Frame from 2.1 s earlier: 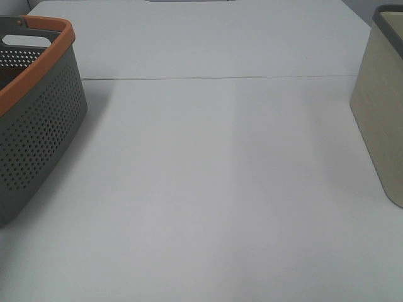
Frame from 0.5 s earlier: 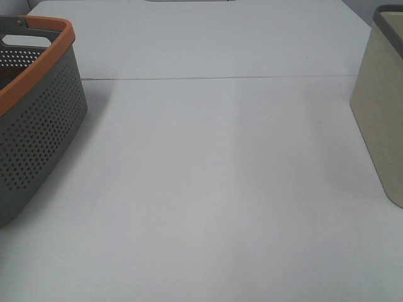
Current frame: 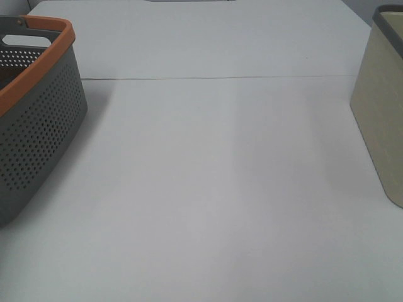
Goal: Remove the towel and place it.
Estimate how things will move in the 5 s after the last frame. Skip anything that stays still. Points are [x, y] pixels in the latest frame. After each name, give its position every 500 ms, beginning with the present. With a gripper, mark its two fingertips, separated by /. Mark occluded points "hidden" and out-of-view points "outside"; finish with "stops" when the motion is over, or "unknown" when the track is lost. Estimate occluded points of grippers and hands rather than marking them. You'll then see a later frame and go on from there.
dark grey towel: [4, 84] [4, 84] hidden hidden hidden [4, 73] [67, 66] [134, 58] [201, 50] [199, 66] [199, 66]
right gripper: outside outside outside outside outside outside outside outside outside [345, 129]/[349, 115] [239, 107]/[272, 109]

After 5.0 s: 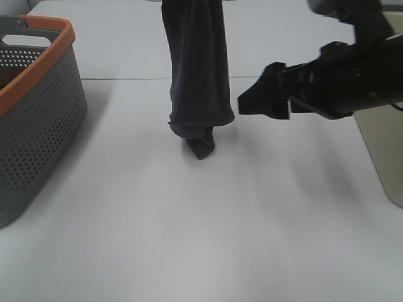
dark grey towel: [199, 66] [202, 66] [203, 66] [205, 66] [205, 67] [206, 68] [205, 68] [204, 70] [203, 72] [205, 72] [207, 72]
right gripper: [239, 107]/[272, 109] [195, 93]/[214, 96] [189, 80]/[202, 83] [191, 69]/[201, 73] [189, 62]/[199, 66] [187, 67]/[196, 71] [189, 92]/[197, 95] [195, 108]/[202, 111] [212, 121]/[217, 123] [215, 119]/[220, 121] [218, 117]/[222, 119]

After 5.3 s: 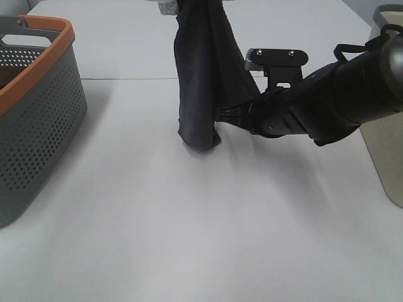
dark grey towel: [209, 72] [199, 76] [190, 81] [199, 73] [212, 63] [225, 52] [226, 45] [226, 37] [224, 39] [225, 63] [228, 95]
left gripper: outside outside outside outside outside outside outside outside outside [165, 62]/[169, 60] [161, 87]/[166, 86]
right gripper: [220, 116]/[224, 118] [213, 141]/[217, 143] [206, 165]/[211, 168] outside outside outside outside outside outside [285, 59]/[288, 60] [296, 98]/[300, 99]

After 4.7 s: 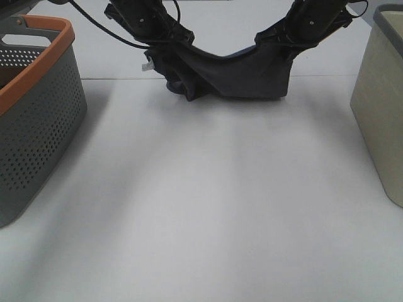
dark grey towel: [225, 74] [228, 103] [227, 123] [229, 148] [226, 164] [227, 169] [220, 181] stops
left gripper: [165, 62]/[169, 60] [159, 98]/[165, 98] [154, 135]/[159, 136] [146, 179]/[152, 180] [133, 198]/[140, 199] [132, 200]/[138, 201] [132, 198]/[155, 213] [124, 186]/[151, 203] outside outside outside
right gripper: [285, 59]/[288, 60] [300, 110]/[304, 111] [310, 138]/[315, 138] [325, 174]/[331, 174] [331, 198]/[337, 199] [333, 212]/[339, 212] [317, 213]/[350, 211] [309, 178]/[348, 179] outside outside outside

